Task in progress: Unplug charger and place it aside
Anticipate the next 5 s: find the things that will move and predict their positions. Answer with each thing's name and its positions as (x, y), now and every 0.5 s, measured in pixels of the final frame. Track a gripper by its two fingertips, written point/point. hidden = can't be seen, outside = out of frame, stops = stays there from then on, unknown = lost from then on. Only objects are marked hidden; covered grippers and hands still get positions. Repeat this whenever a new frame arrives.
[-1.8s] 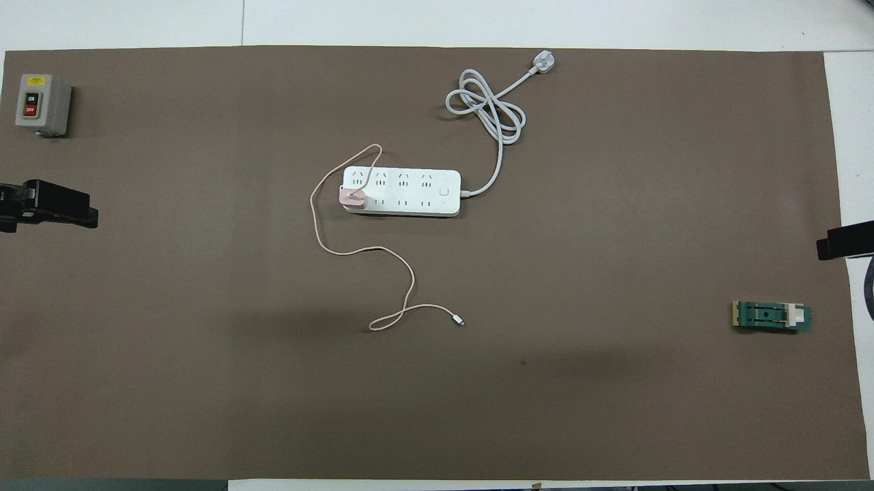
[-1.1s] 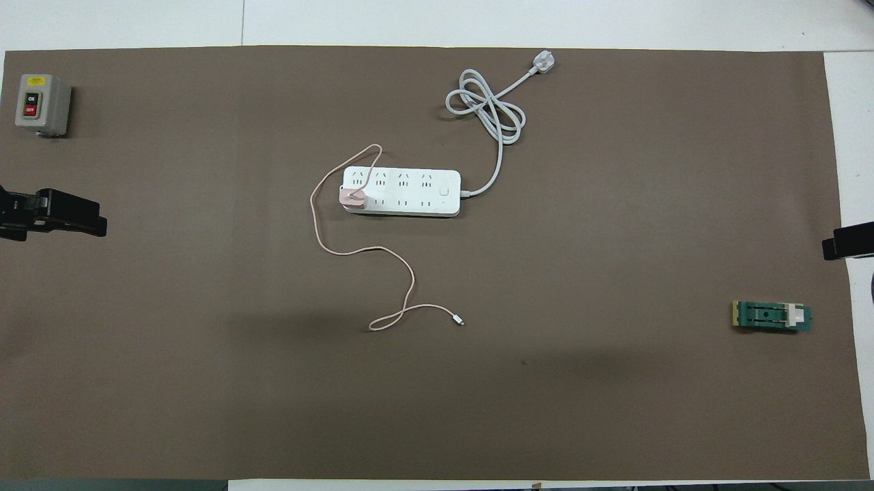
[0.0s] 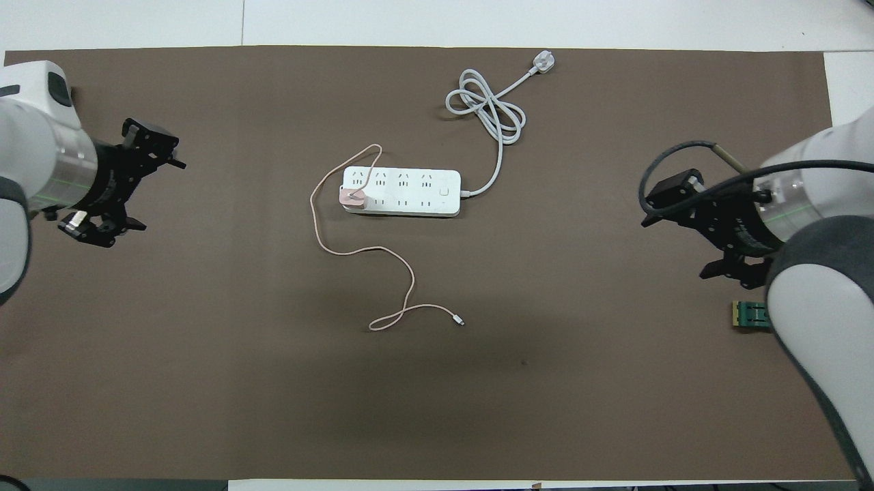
robot's left gripper: (177, 163)/(141, 221) (247, 145)/(243, 202) (316, 163)/(316, 213) (323, 152)/(325, 202) (338, 159)/(338, 208) (347, 166)/(348, 214) (347, 169)/(348, 216) (351, 172)/(351, 217) (357, 183)/(357, 218) (352, 182)/(352, 215) (352, 186)/(352, 208)
robot's right gripper: (700, 267)/(646, 221) (568, 246)/(542, 190) (484, 227)/(479, 173) (451, 216)/(452, 167) (452, 219)/(451, 172) (446, 219)/(443, 173) stops

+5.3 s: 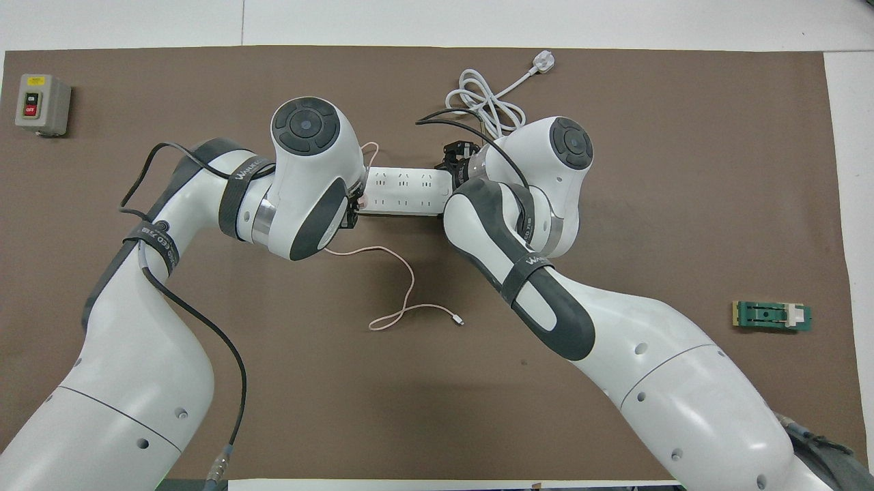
pink charger with cable: (352, 198) (352, 198) (352, 198) (340, 195) (312, 187) (265, 181) (206, 202) (180, 251) (197, 290) (211, 302) (207, 305)
robot's left gripper: (352, 190)/(352, 206) (352, 190)/(352, 206) (353, 190)/(351, 206) (336, 185)/(334, 203) (319, 182)/(310, 198) (277, 171)/(261, 182) (207, 196)/(189, 200) (189, 252)/(172, 252) (206, 296)/(191, 294) (222, 296)/(207, 294) (216, 302)/(202, 301)
robot's right gripper: (443, 213)/(440, 170) (443, 213)/(440, 170) (443, 213)/(440, 170) (443, 213)/(440, 170) (443, 213)/(440, 170) (441, 215)/(438, 171) (440, 216)/(437, 171) (440, 213)/(435, 168) (451, 206)/(445, 157) (502, 188)/(493, 133) (580, 182)/(552, 130)

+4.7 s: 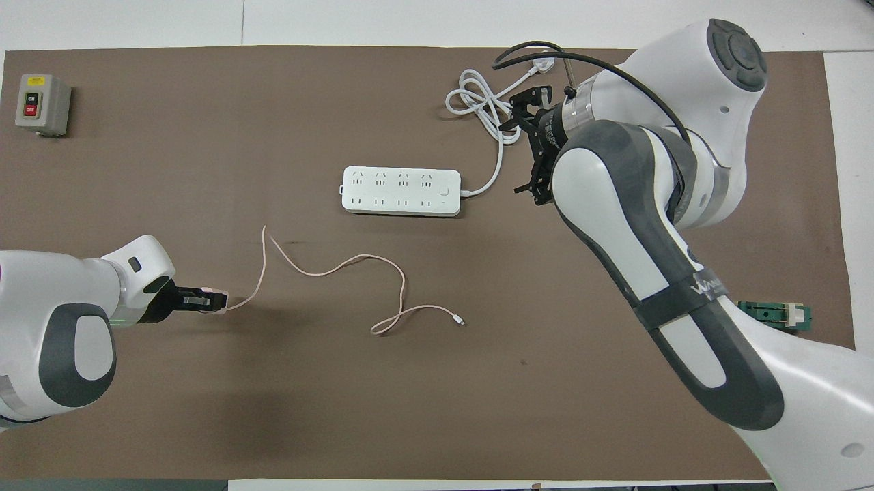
pink charger with cable: (213, 301) (204, 307) (192, 312) stops
robot's left gripper: (221, 299)/(207, 297) (212, 304)/(198, 302) (204, 303)/(171, 302) (169, 291)/(125, 291) (132, 256)/(84, 260) (119, 230)/(65, 242) (112, 220)/(49, 237) (81, 226)/(7, 242) (82, 223)/(7, 232) (82, 226)/(7, 233) (99, 226)/(24, 232)
robot's right gripper: (521, 186)/(506, 130) (626, 182)/(586, 136) (736, 177)/(674, 161) (822, 182)/(750, 193) outside/(807, 241) outside/(812, 247) outside/(818, 257) stops

